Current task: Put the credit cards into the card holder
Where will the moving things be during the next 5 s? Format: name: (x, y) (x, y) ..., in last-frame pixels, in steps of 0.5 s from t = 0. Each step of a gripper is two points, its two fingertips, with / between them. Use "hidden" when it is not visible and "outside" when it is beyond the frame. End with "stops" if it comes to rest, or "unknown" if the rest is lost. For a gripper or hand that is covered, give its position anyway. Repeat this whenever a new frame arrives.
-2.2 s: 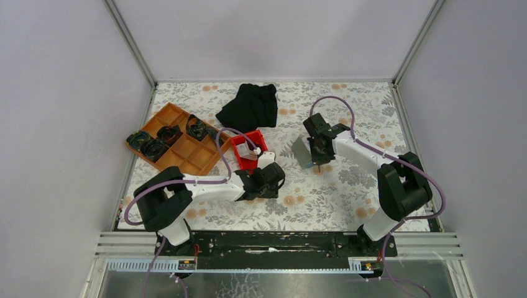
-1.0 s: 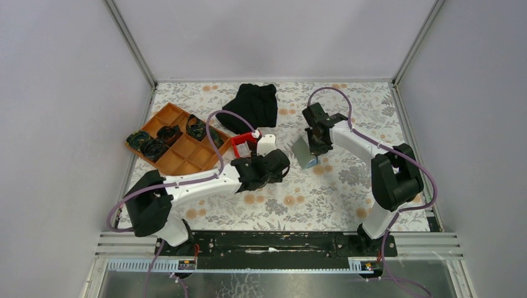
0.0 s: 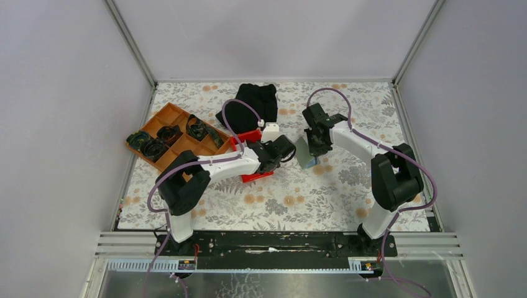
red plastic bin: (252, 156) (256, 152) (263, 144) (272, 137) (275, 132) (275, 130) (275, 130) stops
black credit card: (316, 157) (316, 157) (316, 158) (315, 159) (313, 159) (308, 154) (300, 152) (294, 157) (292, 161) stops
robot's left gripper: (262, 159)/(269, 159) (266, 159)/(269, 160) (272, 162)/(274, 163) (276, 151)/(278, 153) (274, 137)/(278, 140) (272, 130)/(282, 133) (275, 130)/(285, 132) (280, 138)/(290, 140) (279, 144)/(289, 146) stops
robot's right gripper: (316, 155)/(316, 155) (316, 155)/(316, 155) (317, 156)/(317, 156) (316, 156)/(316, 156) (315, 156)/(315, 156) (309, 149)/(309, 149) (298, 150)/(298, 150) (296, 157)/(296, 157) (294, 161)/(294, 161) stops

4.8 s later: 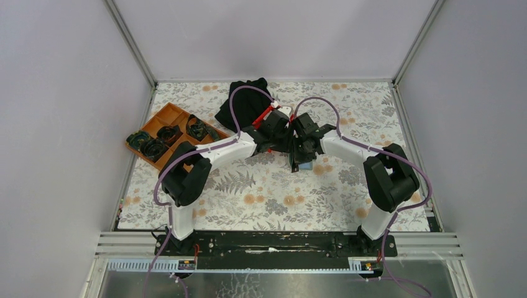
black credit card: (294, 164) (294, 164) (296, 165) (297, 165) (299, 164) (304, 164) (304, 165) (297, 163) (296, 161) (304, 156) (309, 156)
robot's left gripper: (283, 146)/(292, 147) (282, 146)/(292, 147) (283, 146)/(293, 148) (282, 146)/(292, 147) (276, 144)/(296, 145) (278, 145)/(298, 146) (282, 149)/(302, 149) (275, 152)/(292, 150) (276, 151)/(290, 149) (277, 153)/(289, 151) (275, 157)/(286, 156)
robot's right gripper: (296, 163)/(296, 163) (296, 163)/(296, 163) (298, 164)/(298, 164) (298, 163)/(298, 163) (302, 161)/(302, 161) (304, 162)/(304, 162) (307, 165)/(307, 165) (295, 162)/(295, 162) (295, 164)/(295, 164) (305, 158)/(305, 158) (311, 158)/(311, 158)

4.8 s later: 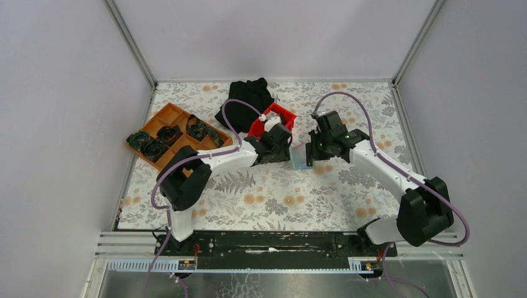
robot's left gripper: (276, 156)/(286, 155) (275, 158)/(285, 157) (274, 158)/(284, 158) (273, 158)/(282, 157) (270, 159)/(280, 158) (269, 159)/(279, 158) stops

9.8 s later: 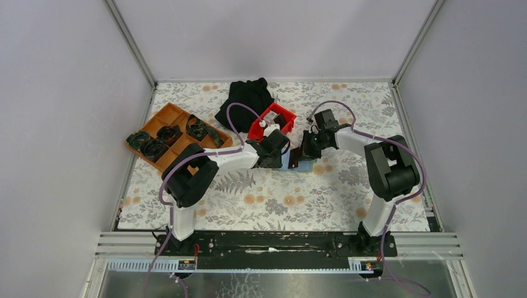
robot's right gripper: (295, 160)/(295, 160) (295, 161)/(295, 161) (296, 162)/(296, 162) (296, 163)/(296, 163) (292, 162)/(292, 162) (289, 162)/(290, 162) (288, 163)/(292, 163) (289, 164)/(295, 165) (288, 164)/(293, 165) (285, 165)/(291, 165) (284, 165)/(289, 165)

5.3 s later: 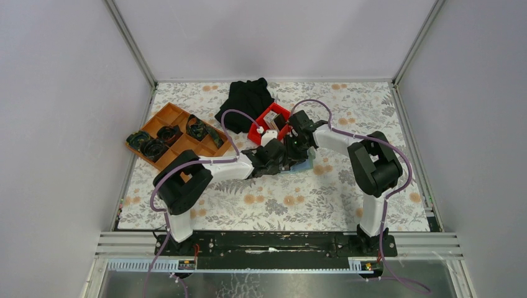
red plastic bin: (272, 124) (271, 125) (270, 126) (271, 127) (273, 128) (273, 128) (273, 128) (272, 128) (271, 128) (275, 127) (285, 125)
robot's left gripper: (274, 169)/(274, 169) (265, 176)/(276, 176) (254, 175)/(270, 175) (236, 148)/(259, 143) (237, 142)/(258, 137) (237, 146)/(257, 142) stops
robot's right gripper: (283, 165)/(289, 165) (282, 166)/(290, 166) (282, 160)/(291, 159) (268, 114)/(278, 113) (271, 120)/(280, 121) (271, 118)/(282, 119) (272, 118)/(284, 120) (280, 116)/(292, 118) (282, 124)/(294, 126) (285, 129)/(290, 130) (301, 117)/(303, 117)

